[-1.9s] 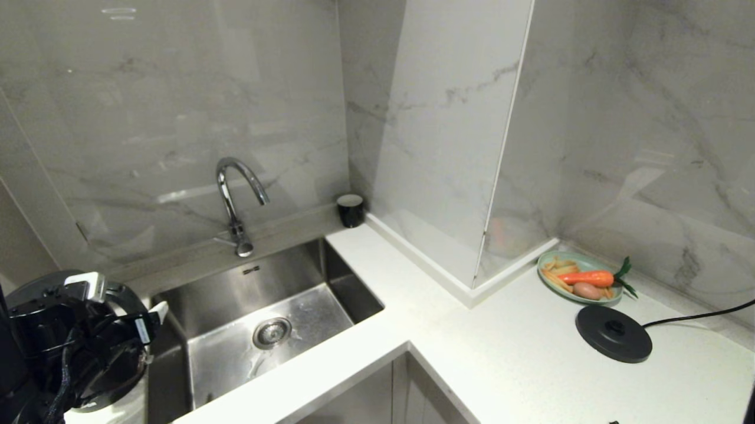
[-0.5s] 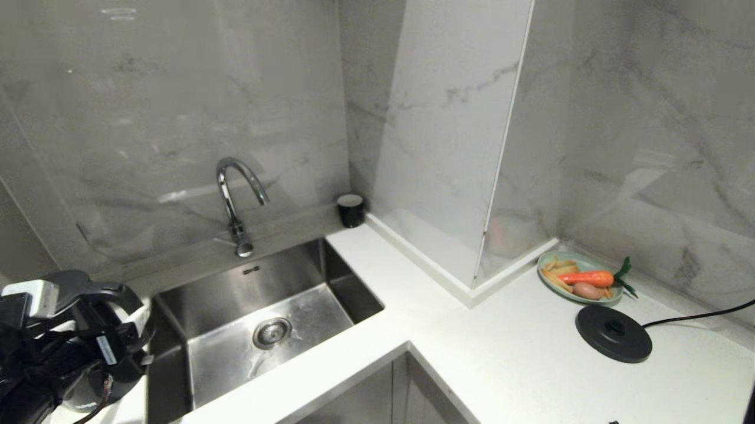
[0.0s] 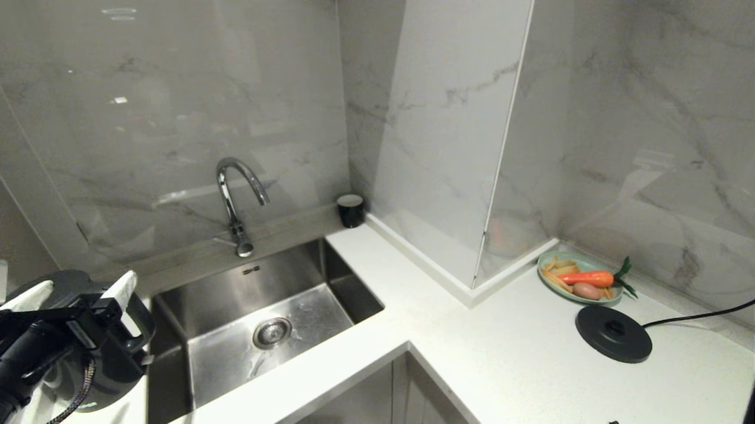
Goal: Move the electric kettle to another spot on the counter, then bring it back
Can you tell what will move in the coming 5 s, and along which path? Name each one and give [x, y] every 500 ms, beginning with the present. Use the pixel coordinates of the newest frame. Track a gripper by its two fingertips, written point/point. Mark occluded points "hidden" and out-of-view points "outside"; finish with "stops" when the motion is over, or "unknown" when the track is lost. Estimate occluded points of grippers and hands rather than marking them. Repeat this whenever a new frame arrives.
robot's left gripper: [46, 282]/[131, 269] [30, 274]/[120, 263] [5, 265]/[102, 255] outside/[66, 254] outside outside outside outside outside outside outside

